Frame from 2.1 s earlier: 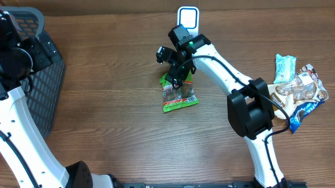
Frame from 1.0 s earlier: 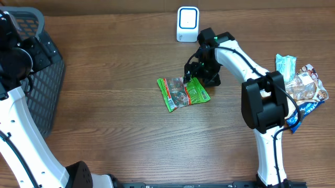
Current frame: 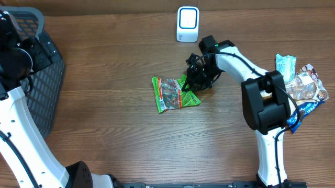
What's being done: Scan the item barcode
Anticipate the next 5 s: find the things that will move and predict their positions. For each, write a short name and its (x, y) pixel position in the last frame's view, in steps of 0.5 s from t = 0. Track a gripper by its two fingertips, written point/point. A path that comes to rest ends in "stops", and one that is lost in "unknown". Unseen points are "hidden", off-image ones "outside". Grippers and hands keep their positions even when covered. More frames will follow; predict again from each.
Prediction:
green snack bag: (175, 93) (190, 62) (202, 43) (207, 32) (206, 19) (202, 7) (197, 6) (195, 5) (192, 4) stops
right gripper: (183, 89)/(186, 89) (201, 58)/(203, 61) (214, 40)/(216, 43) (212, 32)/(214, 35) (205, 19)/(207, 21) (198, 6)/(203, 7) (193, 4)/(198, 4) (192, 3)/(196, 3) (190, 2)/(194, 3) stops

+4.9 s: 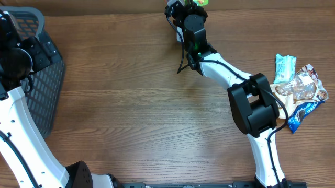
green snack bag: (191, 2) (186, 8) (184, 11) (185, 6) (188, 1) (189, 1) (190, 1) (199, 7) (243, 35) (286, 63) (286, 71)
right gripper: (189, 1)/(193, 1) (189, 7)/(192, 6) (186, 11)/(189, 11) (187, 4)/(190, 4) (189, 0)/(192, 0) (190, 1)/(194, 1) (192, 1)/(195, 1) (201, 6)/(205, 7) (243, 31)/(247, 33) (285, 56)/(289, 59) (286, 62)/(289, 72)

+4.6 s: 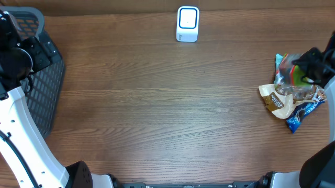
green snack bag: (294, 70) (283, 72) (271, 73) (267, 73) stops
left gripper: (7, 19)/(43, 31) (7, 19)/(43, 31) (7, 19)/(43, 31) (7, 19)/(43, 31) (7, 19)/(43, 31) (7, 19)/(43, 31) (7, 19)/(43, 31) (7, 19)/(43, 31) (9, 25)/(51, 27) (33, 65)/(80, 54) (74, 97)/(113, 95)
right gripper: (292, 62)/(296, 65) (284, 63)/(287, 74) (275, 63)/(277, 83) (268, 66)/(288, 78) (259, 90)/(289, 93) (251, 102)/(279, 103) (248, 104)/(276, 104) stops

